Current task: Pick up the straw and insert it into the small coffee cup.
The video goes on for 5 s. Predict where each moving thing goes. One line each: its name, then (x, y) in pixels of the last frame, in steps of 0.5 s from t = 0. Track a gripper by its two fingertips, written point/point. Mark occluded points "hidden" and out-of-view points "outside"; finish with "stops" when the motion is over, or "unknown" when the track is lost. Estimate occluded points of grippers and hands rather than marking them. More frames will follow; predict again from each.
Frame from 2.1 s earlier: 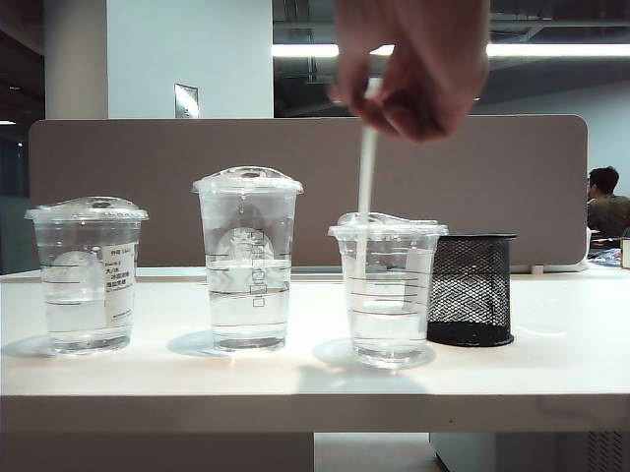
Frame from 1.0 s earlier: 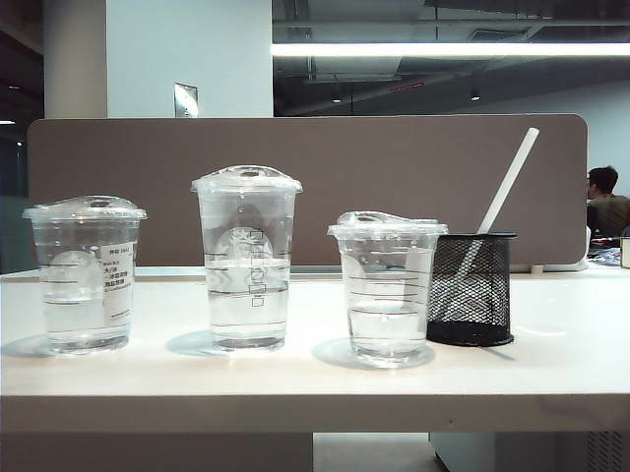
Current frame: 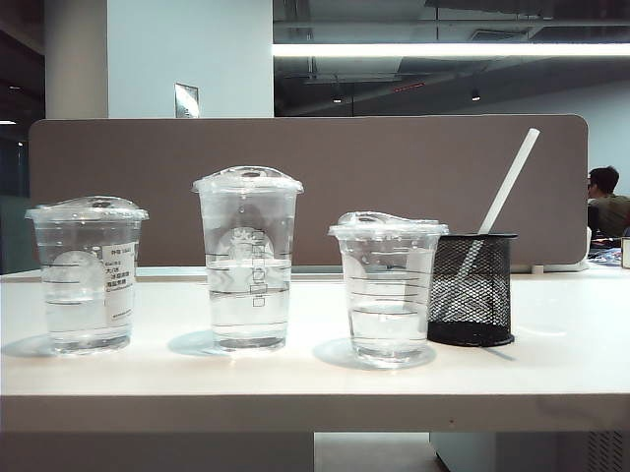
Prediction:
white straw: (484, 225) (484, 225) (484, 225) (484, 225) (484, 225) (484, 225) (484, 225) (486, 226) (477, 199) (450, 120) (425, 75)
black mesh pen holder: (471, 289) (471, 289) (471, 289) (471, 289) (471, 289) (471, 289) (471, 289) (471, 289) (455, 288) (420, 287) (420, 287)
robot's right gripper: outside outside outside outside outside (557, 202)/(576, 207) (527, 249)/(546, 256) (498, 210)/(524, 219) (499, 189)/(502, 190) (472, 45)/(475, 46) outside

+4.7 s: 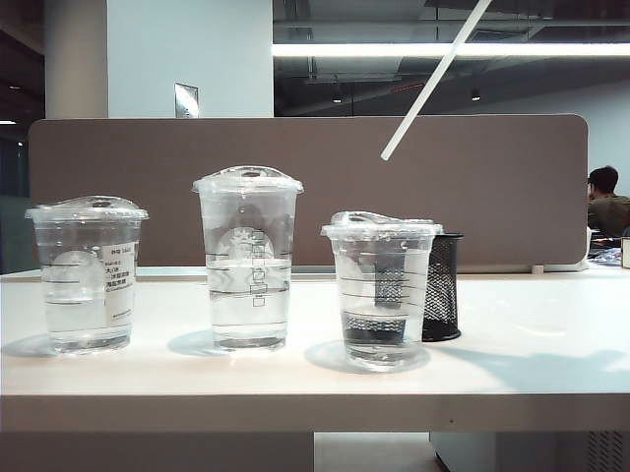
white straw: (447, 60) (411, 85) (417, 98) (379, 152) (358, 204) (364, 223) stops
robot's left gripper: outside outside outside outside outside outside/(0, 98) outside outside stops
robot's right gripper: outside outside/(447, 1) (442, 17)/(445, 19) outside/(440, 33) outside outside outside (618, 165)/(619, 166) outside outside outside

